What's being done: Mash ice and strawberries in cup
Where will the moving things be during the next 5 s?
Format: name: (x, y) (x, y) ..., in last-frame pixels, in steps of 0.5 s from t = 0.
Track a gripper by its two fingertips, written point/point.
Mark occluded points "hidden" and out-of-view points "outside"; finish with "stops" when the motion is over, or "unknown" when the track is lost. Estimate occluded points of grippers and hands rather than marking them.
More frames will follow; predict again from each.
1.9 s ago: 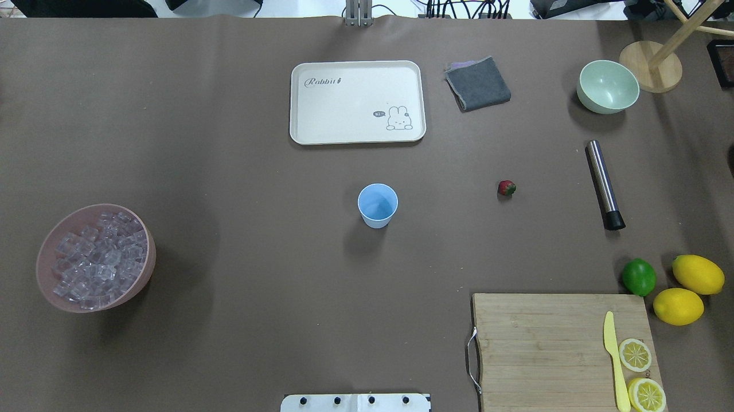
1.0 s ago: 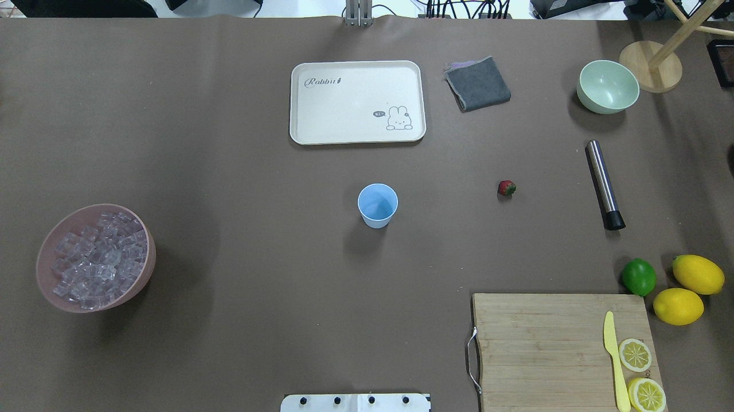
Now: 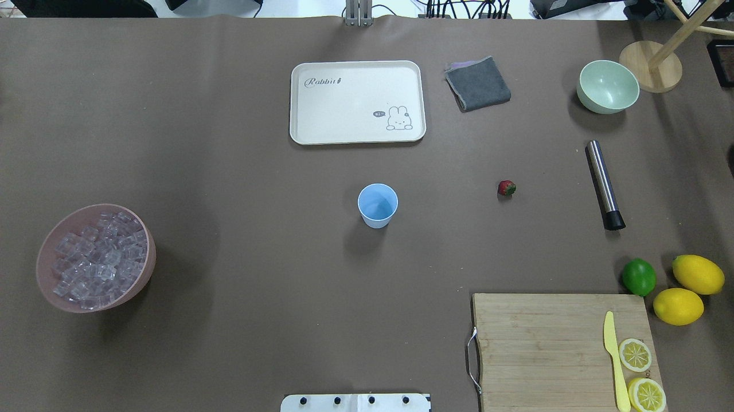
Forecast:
robot's left gripper: outside outside outside outside outside outside outside (5, 190)/(50, 195) (78, 222)/(115, 234) (94, 234)/(123, 245) (92, 240)/(120, 250)

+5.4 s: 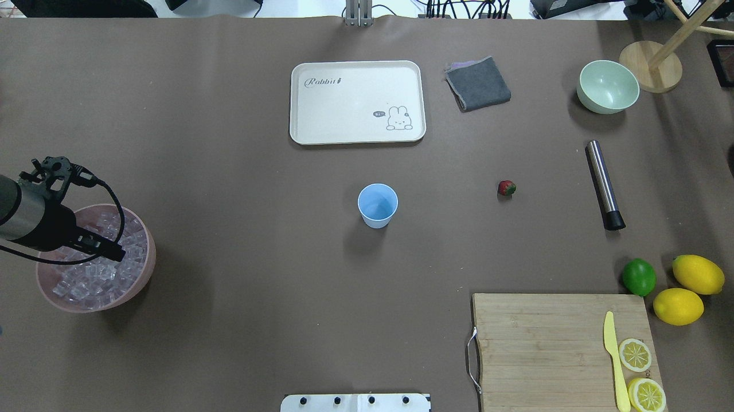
clear ice cube: (112, 259) (113, 260) (114, 262) (115, 263) (108, 252) (170, 207) (244, 173) (336, 183) (374, 191) (376, 199) (378, 208)
robot's left gripper: (95, 246)/(122, 256) (98, 249)/(124, 258) (103, 256)/(126, 265) (105, 261)/(118, 266) (82, 250)/(96, 254) (112, 206)/(126, 210) (244, 171)/(258, 171) (330, 184)/(345, 184) (363, 193)/(378, 193) (366, 196)/(383, 196) (338, 183)/(382, 183)

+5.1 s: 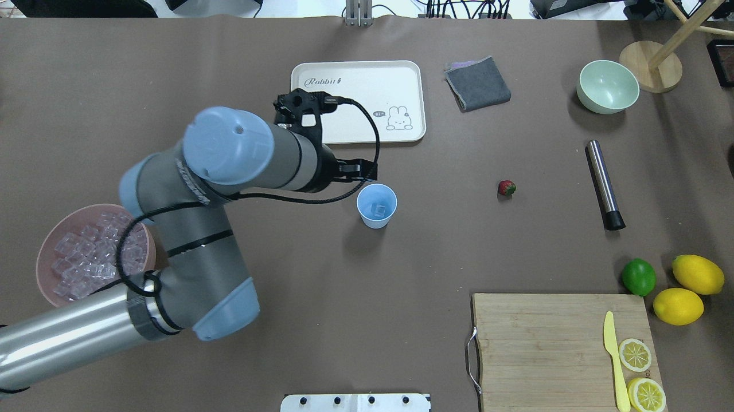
robot's left gripper: (323, 176)/(369, 177) (190, 153)/(236, 162) (80, 196)/(130, 205) (67, 241)/(117, 245) (74, 262)/(115, 265) (93, 264)/(128, 268) (92, 265)/(124, 270) (82, 266)/(111, 270) (90, 266)/(118, 270) (94, 266)/(119, 269) (96, 265)/(115, 268)

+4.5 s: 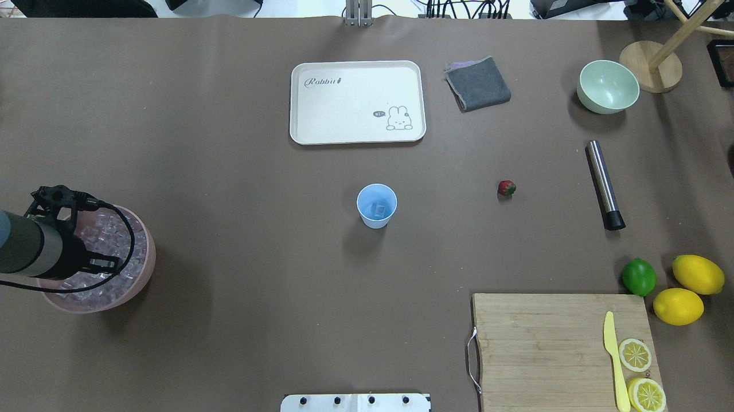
clear ice cube: (110, 268) (108, 266) (98, 254) (91, 236) (132, 208) (236, 171) (319, 163) (371, 167) (381, 184) (376, 203) (371, 211)
robot's left gripper: (94, 266)/(119, 269) (96, 265)/(115, 268) (89, 253)/(100, 254) (81, 238)/(92, 240) (111, 197)/(122, 199) (223, 156)/(234, 157) (325, 168)/(337, 168) (357, 161)/(367, 162) (367, 183)/(378, 183) (364, 190)/(385, 189) (332, 173)/(378, 175)

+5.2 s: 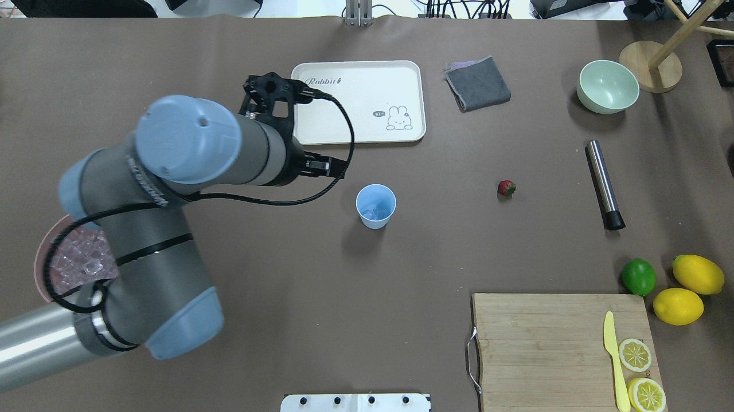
robot's left gripper: (282, 161)/(330, 169) (161, 164)/(208, 181) (82, 198)/(131, 218) (69, 214)/(115, 234) (73, 229)/(114, 248) (78, 248)/(114, 266) (75, 255)/(104, 273) (77, 257)/(101, 272) (80, 257)/(104, 272) stops

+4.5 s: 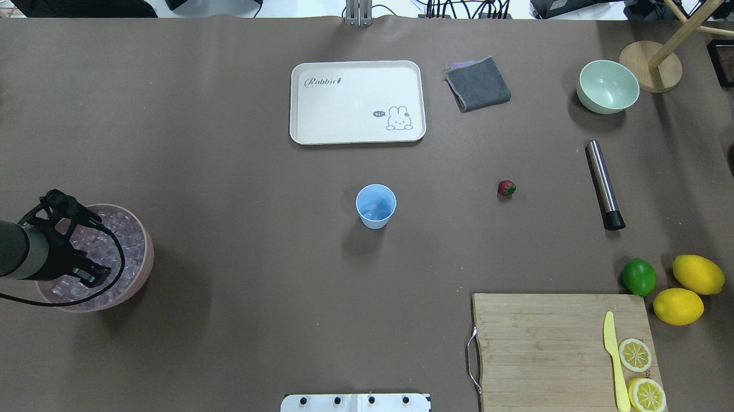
clear ice cube: (96, 274) (96, 274) (95, 275) (92, 275) (119, 255) (190, 209) (262, 163) (342, 185) (383, 197) (384, 199) (378, 205)
robot's left gripper: (84, 257)/(107, 271) (83, 258)/(105, 273) (83, 259)/(105, 273) (90, 263)/(100, 269) (81, 258)/(91, 265) (137, 209)/(148, 214) (256, 160)/(267, 162) (332, 179)/(343, 182) (367, 186)/(378, 188) (368, 187)/(379, 189) (353, 181)/(391, 187)

